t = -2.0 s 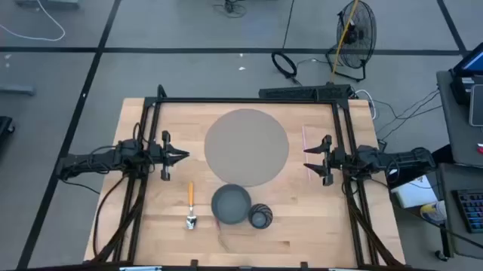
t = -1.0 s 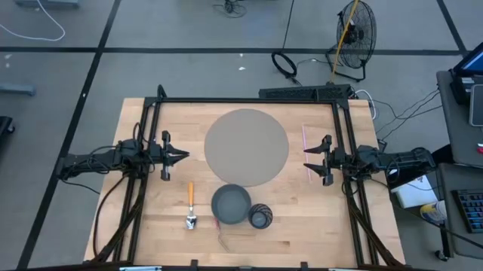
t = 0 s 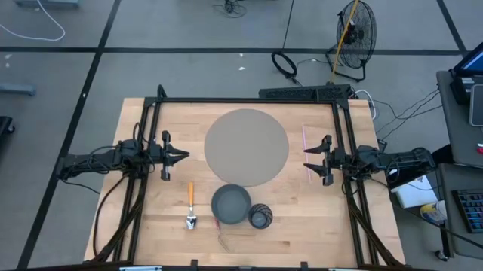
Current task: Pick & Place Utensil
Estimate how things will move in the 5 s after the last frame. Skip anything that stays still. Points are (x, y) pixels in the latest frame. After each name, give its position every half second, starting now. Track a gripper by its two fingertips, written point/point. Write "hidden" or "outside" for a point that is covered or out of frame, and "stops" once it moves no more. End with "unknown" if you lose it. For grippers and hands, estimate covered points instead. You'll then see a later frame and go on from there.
robot's left gripper: (189, 153)/(189, 155) (189, 153)/(189, 155) (189, 153)/(189, 155) (189, 152)/(189, 154) (187, 150)/(187, 151) (187, 146)/(187, 147) (187, 141)/(187, 142) (187, 145)/(187, 146) (189, 152)/(189, 153) (193, 150)/(192, 154) (197, 156)/(196, 161)

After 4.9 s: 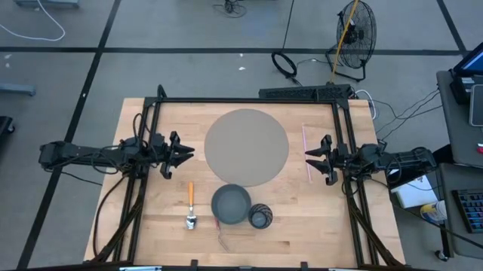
dark gray bowl: (231, 204) (231, 204) (231, 204) (231, 204) (231, 204) (231, 204) (231, 204) (227, 204) (224, 204) (227, 197) (231, 183)
robot's left gripper: (195, 151)/(194, 156) (209, 165)/(209, 170) (220, 175)/(220, 180) (225, 174)/(225, 182) (228, 177)/(229, 185) (227, 181)/(227, 190) (226, 183)/(226, 191) (225, 184)/(225, 188) (225, 185)/(225, 185) (226, 180)/(226, 180) (230, 157)/(230, 157)

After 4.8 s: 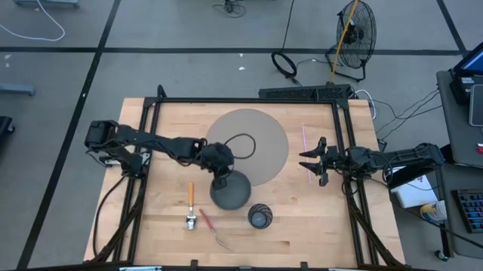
dark gray bowl: (230, 190) (233, 172) (235, 154) (236, 146) stops
robot's left gripper: (230, 169)/(230, 169) (228, 141)/(228, 141) (232, 130)/(232, 130) (230, 130)/(230, 130) (231, 127)/(231, 127) (230, 128)/(230, 128) (230, 131)/(230, 131) (231, 129)/(233, 132) (232, 128)/(235, 133) (235, 128)/(238, 133) (237, 126)/(238, 129)

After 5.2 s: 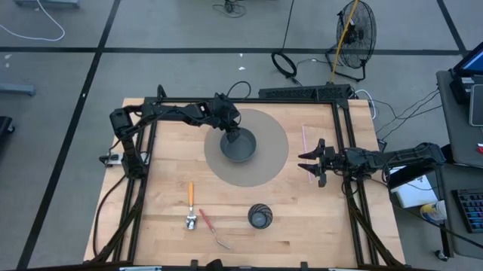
orange-handled spoon: (191, 205) (191, 205) (191, 205) (191, 205) (191, 205) (191, 205) (191, 205) (189, 205) (184, 200) (180, 196) (179, 196)
robot's left gripper: (237, 124)/(239, 129) (225, 121)/(228, 129) (199, 147)/(202, 155) (185, 169)/(190, 175) (185, 175)/(191, 180) (186, 185)/(193, 189) (186, 189)/(193, 193) (179, 188)/(186, 192) (182, 187)/(183, 188) (186, 182)/(187, 183) (185, 184)/(189, 188)
robot's right gripper: (298, 164)/(298, 157) (298, 164)/(298, 157) (298, 164)/(298, 157) (300, 173)/(298, 166) (300, 172)/(299, 164) (298, 174)/(296, 166) stops

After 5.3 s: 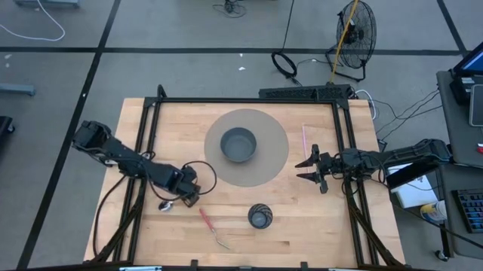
orange-handled spoon: (179, 196) (179, 196) (179, 196) (182, 194) (187, 190) (195, 184) (214, 170) (232, 151) (237, 137) (236, 131) (233, 129)
robot's left gripper: (180, 191)/(184, 195) (177, 194)/(180, 198) (179, 194)/(180, 196) (184, 191)/(185, 193) (189, 186)/(190, 187) (200, 182)/(201, 184) (219, 168)/(220, 170) (236, 143)/(237, 144) (242, 132)/(243, 133) (236, 128)/(237, 128) (233, 125)/(235, 125)

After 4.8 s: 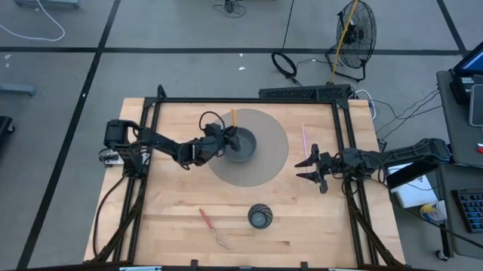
orange-handled spoon: (234, 130) (232, 128) (232, 128) (234, 129) (235, 130) (241, 138) (244, 141) stops
robot's left gripper: (234, 126)/(236, 127) (233, 125)/(235, 125) (233, 125)/(235, 126) (239, 128)/(241, 129) (236, 127)/(239, 128) (234, 125)/(238, 127) (234, 125)/(238, 127) (229, 129)/(232, 133) (212, 156)/(214, 162) (210, 199)/(209, 205) (211, 222)/(209, 227)

